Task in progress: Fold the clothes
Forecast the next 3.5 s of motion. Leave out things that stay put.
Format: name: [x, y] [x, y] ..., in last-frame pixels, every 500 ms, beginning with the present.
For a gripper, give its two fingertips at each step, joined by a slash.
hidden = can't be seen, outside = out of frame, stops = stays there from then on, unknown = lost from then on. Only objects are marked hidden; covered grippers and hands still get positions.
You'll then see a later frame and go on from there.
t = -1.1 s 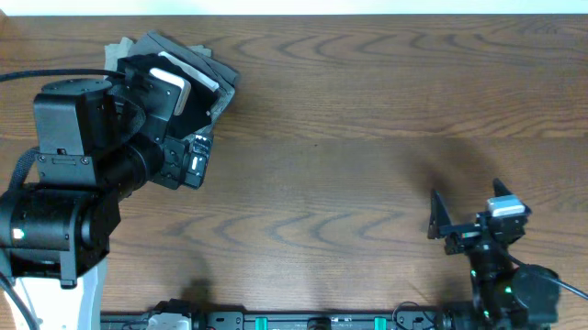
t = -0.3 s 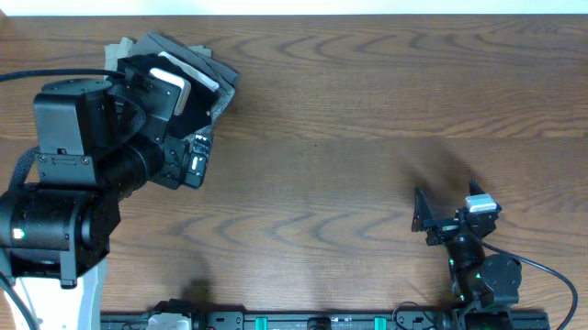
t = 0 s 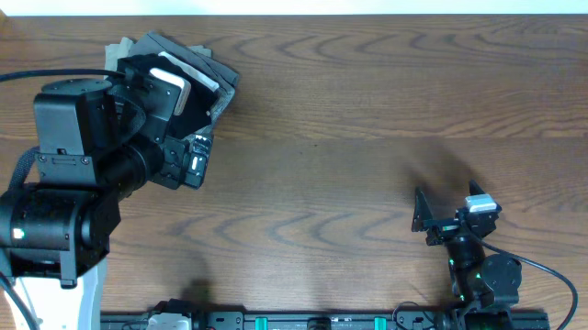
robot's left gripper: [150, 118]/[209, 139] [151, 118]/[209, 139] [121, 109]/[186, 124] [139, 167]/[199, 178] [149, 187]/[205, 195] [166, 188]/[215, 196] stops

